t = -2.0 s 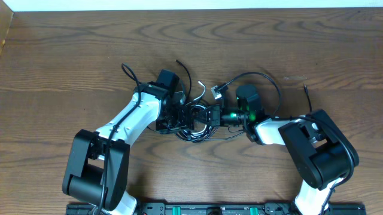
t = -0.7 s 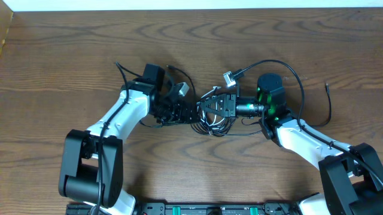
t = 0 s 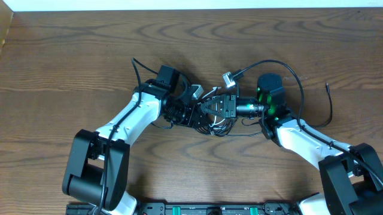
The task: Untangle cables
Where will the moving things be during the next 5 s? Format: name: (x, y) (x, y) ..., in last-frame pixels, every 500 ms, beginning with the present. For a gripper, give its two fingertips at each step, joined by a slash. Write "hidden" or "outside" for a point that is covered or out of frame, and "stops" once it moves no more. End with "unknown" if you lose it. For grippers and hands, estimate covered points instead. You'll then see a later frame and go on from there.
white cable: (211, 110) (211, 110) (211, 109) (211, 110) (208, 110) (209, 109) (224, 107) (254, 102) (251, 105) (241, 115) (234, 122)
black cable bundle: (218, 116) (218, 116) (218, 116) (218, 117) (214, 117) (208, 117) (203, 114) (202, 118) (199, 119) (197, 120) (193, 120)
robot's left gripper: (197, 122)/(208, 124) (196, 119)/(207, 122) (193, 124)/(204, 126) (198, 124)/(199, 124) (189, 125)/(190, 125) (175, 124)/(176, 124) (164, 126)/(164, 126) (155, 128)/(156, 127) (146, 129)/(147, 128) stops
robot's right gripper: (202, 107)/(202, 107) (202, 107)/(202, 107) (202, 108)/(202, 108) (201, 107)/(201, 107) (203, 103)/(203, 103) (223, 94)/(223, 94) (255, 83)/(255, 83) (300, 78)/(300, 78) (303, 82)/(303, 82) (289, 100)/(289, 100) (284, 120)/(284, 120)

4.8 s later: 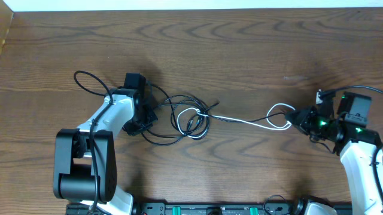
white cable: (235, 121) (233, 122) (233, 123) (232, 123) (224, 123) (220, 123) (219, 124) (217, 124) (213, 122) (212, 124) (209, 123)
black cable bundle: (195, 120) (190, 120) (185, 122) (181, 124) (183, 123) (186, 124) (186, 124) (186, 123) stops
robot's left gripper: (145, 129)/(146, 128) (140, 131)/(141, 130) (134, 116)/(135, 116) (114, 125)/(116, 125) (141, 128)/(150, 122) (158, 129)/(172, 122) (178, 126)/(186, 122) (187, 112)/(187, 111) (185, 105)/(186, 105) (188, 107)/(188, 106) (187, 104)/(187, 103)
robot's right gripper: (286, 114)/(286, 114) (288, 117)/(288, 117) (306, 108)/(306, 108) (314, 114)/(314, 114) (277, 98)/(277, 98) (261, 97)/(261, 97) (259, 102)/(259, 102) (248, 104)/(262, 104) (231, 107)/(237, 100) (202, 127)/(203, 115) (190, 131)/(192, 120)

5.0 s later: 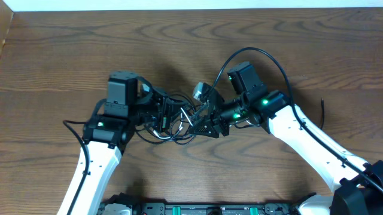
white cable: (209, 123) (209, 121) (220, 115) (215, 111) (217, 108) (224, 104) (231, 100) (257, 89) (296, 74) (335, 59) (342, 71)
black cable bundle: (186, 121) (186, 121) (187, 121) (192, 125) (192, 126) (191, 124) (189, 122) (189, 124) (190, 127) (191, 131) (191, 131)
robot's left gripper: (187, 104)/(187, 103) (186, 114)/(190, 94) (166, 122)/(177, 100) (146, 129)/(159, 111) (166, 134)/(180, 123) (176, 136)/(177, 136) (177, 122)/(178, 122) (160, 126)/(161, 125) (156, 132)/(157, 131) (157, 138)/(158, 137) (158, 137)/(159, 137)
robot's right gripper: (190, 131)/(192, 120) (190, 115)/(190, 115) (212, 97)/(212, 97) (223, 89)/(223, 89) (232, 94)/(232, 94) (238, 86)/(238, 86) (253, 74)/(253, 74) (271, 59)/(271, 59) (292, 34)/(292, 34) (379, 9)/(379, 9) outside

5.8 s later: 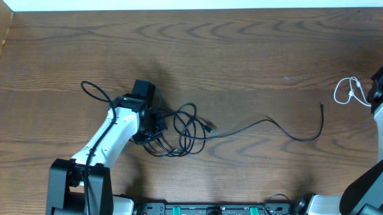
black cable bundle: (191, 131) (191, 131) (191, 131) (192, 131) (193, 128) (198, 119) (199, 116) stops
robot's left gripper: (158, 136)/(159, 136) (158, 136)/(159, 136) (158, 137)/(159, 136) (158, 137)/(159, 137) (160, 130)/(161, 129) (172, 114)/(173, 113) (172, 104)/(184, 97) (155, 123)/(169, 117) (152, 123)/(166, 117) (152, 125)/(166, 118) (156, 124)/(166, 120)
robot's right gripper: outside (378, 65)/outside (348, 69)/(369, 88) (352, 63)/(363, 78) (332, 93)/(335, 96) (289, 97)/(293, 102) (241, 102)/(249, 105) (204, 117)/(226, 114) stops

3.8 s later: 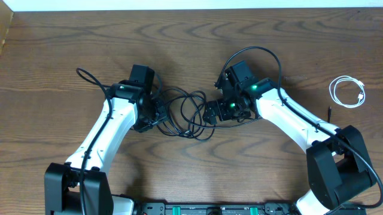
robot's left gripper: (152, 124)/(166, 118) (152, 124)/(166, 118) (152, 125)/(166, 118) (159, 124)/(166, 120) (160, 118)/(168, 114) (156, 123)/(164, 120) (151, 132)/(158, 129) (147, 133)/(153, 130) (144, 136)/(150, 134) (165, 132)/(174, 129) (158, 118)/(168, 113)
robot's right gripper: (204, 118)/(227, 114) (204, 118)/(228, 114) (204, 118)/(228, 114) (204, 118)/(228, 114) (204, 118)/(228, 114) (198, 121)/(218, 118) (185, 132)/(194, 129) (181, 133)/(190, 129) (186, 142)/(186, 142) (182, 135)/(188, 134) (189, 125)/(199, 123)

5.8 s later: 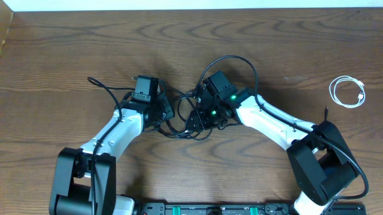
black cable bundle: (194, 117) (194, 117) (198, 118) (200, 118) (200, 118) (203, 116) (203, 116) (206, 115) stops
robot's left gripper: (165, 114)/(173, 110) (165, 115)/(166, 115) (180, 114)/(180, 113) (178, 112)/(178, 111) (178, 111)/(179, 110) (179, 113)/(180, 111) (180, 112)/(180, 112) (181, 115)/(181, 115) (173, 124)/(180, 118) (172, 119)/(180, 113) (178, 120)/(188, 115)
robot's right gripper: (187, 127)/(198, 125) (188, 127)/(197, 125) (183, 128)/(192, 125) (179, 130)/(183, 127) (180, 127)/(180, 127) (183, 121)/(183, 121) (181, 121)/(182, 121) (187, 116)/(187, 116) (193, 116)/(193, 116) stops

